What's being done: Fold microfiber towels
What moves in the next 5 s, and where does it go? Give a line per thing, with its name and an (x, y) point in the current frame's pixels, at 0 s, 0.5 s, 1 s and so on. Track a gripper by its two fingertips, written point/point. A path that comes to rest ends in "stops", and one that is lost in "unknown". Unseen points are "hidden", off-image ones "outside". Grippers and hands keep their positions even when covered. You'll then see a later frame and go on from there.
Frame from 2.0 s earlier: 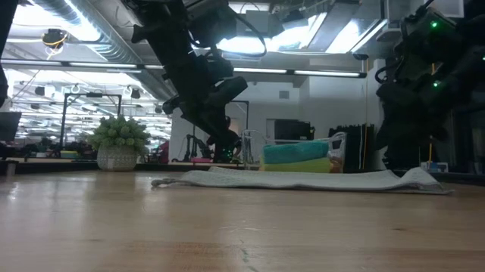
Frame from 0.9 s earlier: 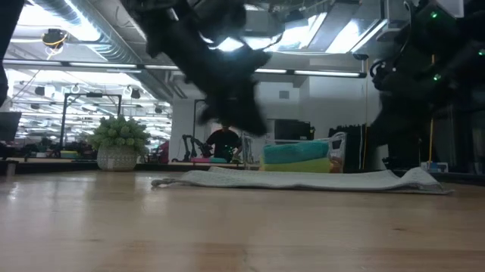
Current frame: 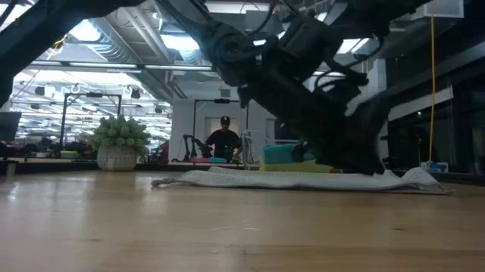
white waffle-weave towel: (307, 180) (320, 184) (307, 194) (264, 188) (254, 186) stops
robot's left gripper: (374, 169)/(382, 168) (369, 203)/(375, 203) (314, 240)/(318, 236) (218, 145)/(219, 144) (219, 142)/(224, 139) (208, 173)/(215, 172) (201, 169)/(210, 163) (34, 141)/(30, 131) (79, 107)/(78, 101) (143, 147)/(156, 140) (167, 179)/(182, 183)
robot's right gripper: (323, 36)/(331, 41) (330, 50)/(337, 53) (342, 69)/(349, 70) (349, 77)/(355, 78) (354, 75)/(353, 81) (354, 80)/(353, 86) (360, 80)/(356, 89) (357, 91)/(352, 98) (356, 115)/(352, 119) stops

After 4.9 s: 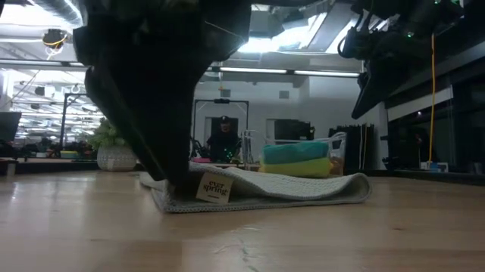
white waffle-weave towel: (254, 188) (254, 188) (248, 181) (242, 175) (247, 187) (249, 190) stops
robot's left gripper: (164, 179)/(179, 182) (165, 188)/(180, 195) (159, 193)/(159, 194) (162, 141)/(162, 141) (159, 155)/(169, 153) (141, 156)/(151, 153) (163, 179)/(172, 182) (152, 200)/(161, 205) (204, 147)/(217, 145) (223, 129)/(236, 124) (215, 130)/(225, 126)
robot's right gripper: (356, 117)/(352, 121) (356, 117)/(352, 121) (356, 117)/(352, 121) (356, 117)/(352, 121) (356, 117)/(352, 121) (356, 117)/(352, 121) (356, 117)/(352, 121) (356, 117)/(352, 121) (359, 115)/(354, 121) (444, 66)/(389, 87) (441, 126)/(375, 129)

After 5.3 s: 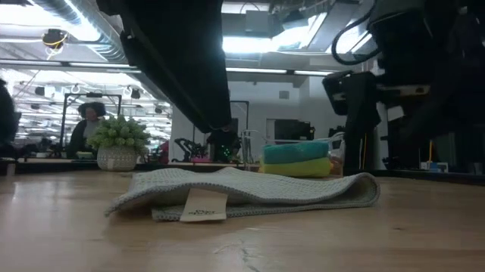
white waffle-weave towel: (246, 193) (246, 193) (246, 194) (246, 194) (245, 193) (243, 191) (240, 188) (239, 178) (254, 146) (267, 121) (256, 139)
robot's left gripper: (212, 130)/(221, 126) (212, 129)/(222, 125) (165, 198)/(177, 204) (173, 240)/(187, 249) (171, 239)/(175, 254) (149, 231)/(149, 247) (156, 227)/(157, 237) (169, 218)/(169, 218) (219, 112)/(219, 112) (196, 54)/(196, 54) (175, 81)/(175, 81)
robot's right gripper: (402, 155)/(347, 149) (366, 215)/(321, 195) (371, 221)/(327, 203) (372, 223)/(329, 206) (372, 223)/(330, 207) (358, 216)/(325, 205) (344, 212)/(328, 205) (335, 204)/(334, 204) (381, 134)/(379, 135) (361, 68)/(359, 68) (290, 89)/(289, 88)

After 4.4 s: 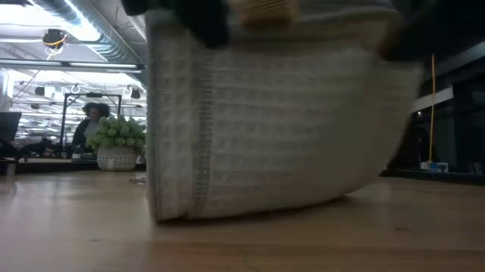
white waffle-weave towel: (269, 117) (258, 135) (247, 154) (242, 166) (243, 175) (244, 181) stops
robot's left gripper: (217, 45)/(217, 45) (173, 76)/(173, 76) (189, 100)/(189, 100) (171, 144)/(171, 144) (173, 146)/(174, 152) (136, 133)/(138, 142) (140, 82)/(140, 84) (138, 17)/(137, 16) (181, 87)/(179, 86) (187, 92)/(186, 91) (185, 96)/(184, 95)
robot's right gripper: (388, 71)/(385, 72) (300, 82)/(299, 82) (271, 131)/(271, 131) (265, 147)/(265, 146) (263, 152)/(264, 147) (275, 145)/(276, 135) (365, 128)/(357, 120) (451, 134)/(433, 129) outside/(460, 126) (442, 104)/(417, 113) (352, 73)/(339, 83)

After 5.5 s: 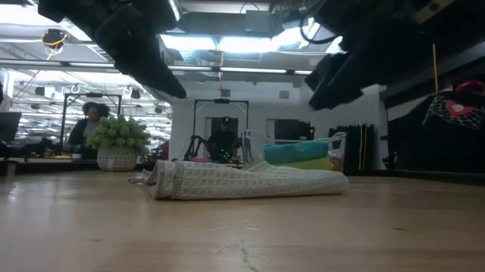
white waffle-weave towel: (244, 181) (244, 181) (241, 179) (234, 178) (227, 177) (227, 177) (233, 177) (255, 178) (260, 178) stops
robot's left gripper: (185, 96)/(184, 95) (182, 99)/(182, 98) (183, 99)/(182, 98) (183, 99)/(182, 98) (183, 99)/(182, 98) (183, 99)/(182, 98) (184, 98)/(184, 97) (183, 99)/(183, 98) (195, 93)/(194, 91) (206, 98)/(206, 95) (215, 86)/(216, 80)
robot's right gripper: (330, 103)/(311, 115) (324, 132)/(304, 141) (311, 181)/(303, 181) (320, 194)/(310, 190) (288, 156)/(285, 150) (239, 133)/(242, 136) (238, 181)/(241, 180) (296, 196)/(288, 192) (338, 131)/(328, 130) (416, 137)/(405, 136) (459, 131)/(455, 129)

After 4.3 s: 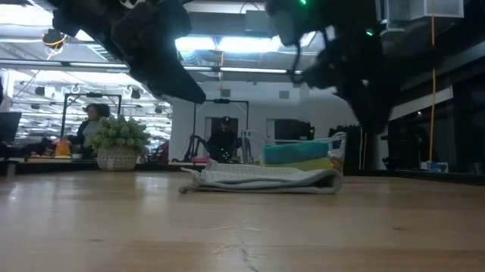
robot's left gripper: (204, 101)/(204, 99) (213, 89)/(215, 83) (214, 87)/(216, 80) (214, 87)/(216, 80) (214, 88)/(215, 81) (214, 88)/(215, 82) (214, 89)/(214, 81) (219, 105)/(217, 102) (221, 161)/(214, 172) (213, 176)/(200, 189) (219, 183)/(207, 197)
robot's right gripper: (378, 137)/(367, 135) (450, 128)/(443, 126) (449, 143)/(447, 143) (420, 150)/(407, 152) (400, 134)/(379, 139) (402, 135)/(377, 137) (402, 135)/(376, 136) (379, 132)/(352, 131) (366, 183)/(335, 171) (337, 188)/(312, 170) (341, 189)/(314, 172)

